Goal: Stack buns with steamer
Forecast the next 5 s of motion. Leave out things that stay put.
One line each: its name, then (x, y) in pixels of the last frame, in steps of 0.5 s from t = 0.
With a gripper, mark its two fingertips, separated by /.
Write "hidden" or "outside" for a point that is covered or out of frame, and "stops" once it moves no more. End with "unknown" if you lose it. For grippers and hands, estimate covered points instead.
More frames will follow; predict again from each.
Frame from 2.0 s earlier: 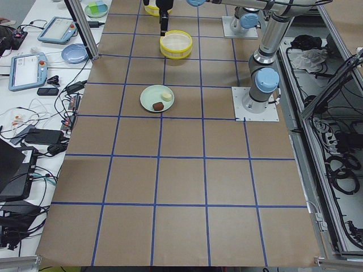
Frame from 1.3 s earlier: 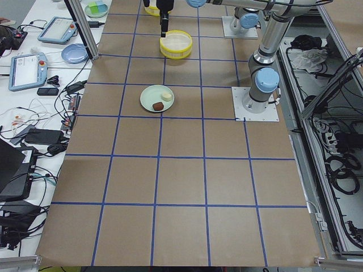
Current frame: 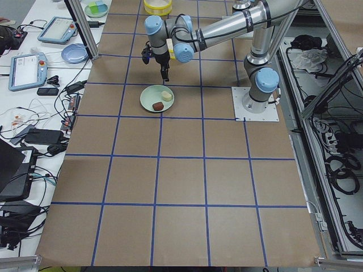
pale yellow bun: (166, 96) (166, 96) (166, 96) (166, 96) (166, 96) (167, 95) (169, 82) (172, 64) (175, 53) (175, 52) (175, 48)
yellow steamer tier: (158, 5) (158, 5) (158, 5) (160, 5) (165, 4) (168, 1) hidden hidden hidden hidden hidden
robot's left gripper: (168, 83)/(168, 72) (165, 92)/(166, 81) (163, 97)/(164, 86) (163, 100)/(164, 89) (164, 100)/(165, 91) (165, 98)/(165, 95) (162, 89)/(162, 88) (168, 65)/(167, 64) (173, 53)/(172, 52) stops
robot's right gripper: outside outside outside (164, 0)/outside outside outside (173, 0)/outside (174, 19)/(174, 19) (176, 26)/(176, 25) (176, 25)/(176, 24) (171, 9)/(171, 9)

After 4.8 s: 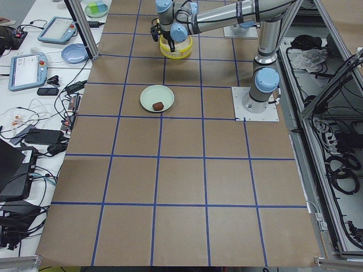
pale yellow bun: (176, 51) (174, 46) (173, 41) (173, 42) (174, 42) (174, 43) hidden hidden hidden hidden hidden
yellow steamer tier: hidden hidden (171, 8) (171, 8) (171, 8) (171, 8) (172, 10) (174, 16) (175, 24) (176, 31) (176, 35)
robot's left gripper: (173, 52)/(173, 51) (173, 49)/(173, 48) (172, 42)/(171, 41) (174, 40)/(172, 37) (175, 41)/(171, 33) (171, 43)/(167, 34) (161, 54)/(160, 44) (155, 74)/(155, 64) (152, 98)/(153, 87) (154, 105)/(154, 95) (155, 107)/(155, 97)
robot's right gripper: (173, 18)/(173, 17) (171, 7)/(171, 6) (172, 7)/(171, 6) (172, 7)/(171, 6) (172, 7)/(172, 6) (173, 8)/(172, 8) (174, 18)/(174, 17) (174, 27)/(174, 26) stops

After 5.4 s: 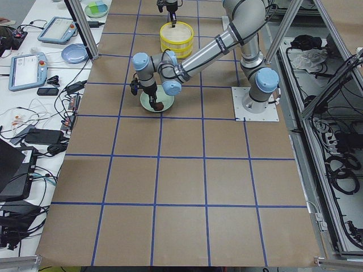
brown bun: (158, 106) (161, 105) (162, 92) (164, 78) (171, 53) (175, 38) (176, 34) (175, 34) (174, 36) stops
robot's left gripper: (156, 108)/(156, 100) (158, 106)/(158, 104) (156, 99)/(156, 97) (160, 79)/(160, 77) (169, 51)/(169, 50) (173, 35)/(173, 34) (174, 33)/(174, 32) (174, 33)/(174, 31) (175, 35)/(172, 26) (169, 37)/(168, 28) (166, 42)/(165, 32)
robot's right gripper: (175, 29)/(175, 28) (175, 29)/(174, 26) (173, 10)/(171, 3) outside outside stops

